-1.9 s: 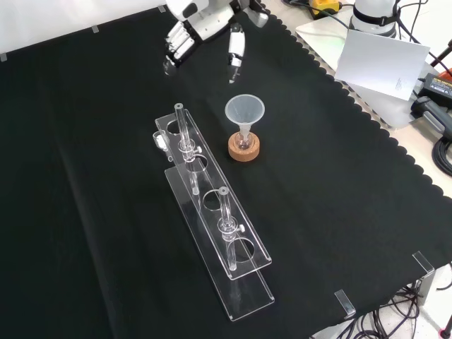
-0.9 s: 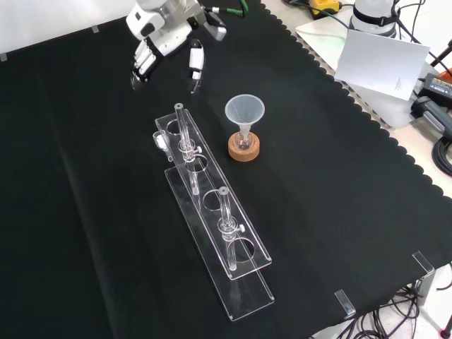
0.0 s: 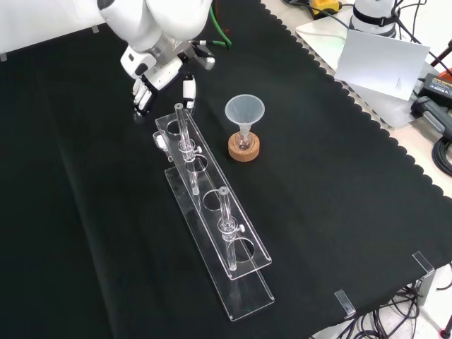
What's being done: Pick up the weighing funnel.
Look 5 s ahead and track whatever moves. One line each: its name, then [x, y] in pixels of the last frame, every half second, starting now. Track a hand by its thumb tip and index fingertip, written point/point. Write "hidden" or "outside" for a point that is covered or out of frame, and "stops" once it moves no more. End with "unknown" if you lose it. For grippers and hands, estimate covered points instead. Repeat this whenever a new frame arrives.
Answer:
white robot hand: [188, 119]/[138, 121] [186, 129]/[138, 131] [184, 135]/[138, 138] [182, 138]/[137, 142] [181, 139]/[136, 144] [180, 140]/[137, 145] [179, 139]/[140, 146] [179, 139]/[141, 146] [179, 139]/[142, 146] [178, 140]/[142, 147] [175, 140]/[141, 147]

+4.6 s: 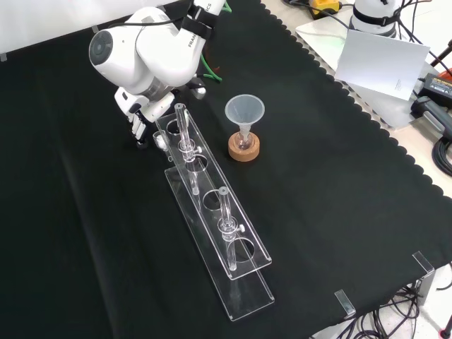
white robot hand: [177, 140]/[142, 147] [174, 141]/[141, 148] [169, 139]/[145, 145] [175, 134]/[154, 139] [174, 131]/[153, 136] [177, 134]/[154, 138] [181, 135]/[153, 138] [184, 136]/[151, 139] [184, 138]/[150, 142] [177, 139]/[151, 143] [175, 136]/[154, 140]

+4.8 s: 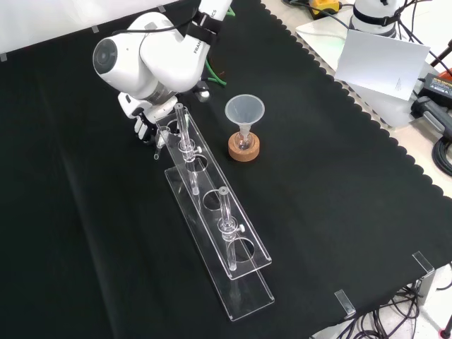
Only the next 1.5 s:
small glass weighing funnel: [162, 140] [169, 133] [165, 112] [162, 100]
white robot hand: [172, 138]/[151, 143] [179, 131]/[158, 135] [177, 111]/[154, 113] [176, 99]/[152, 100]

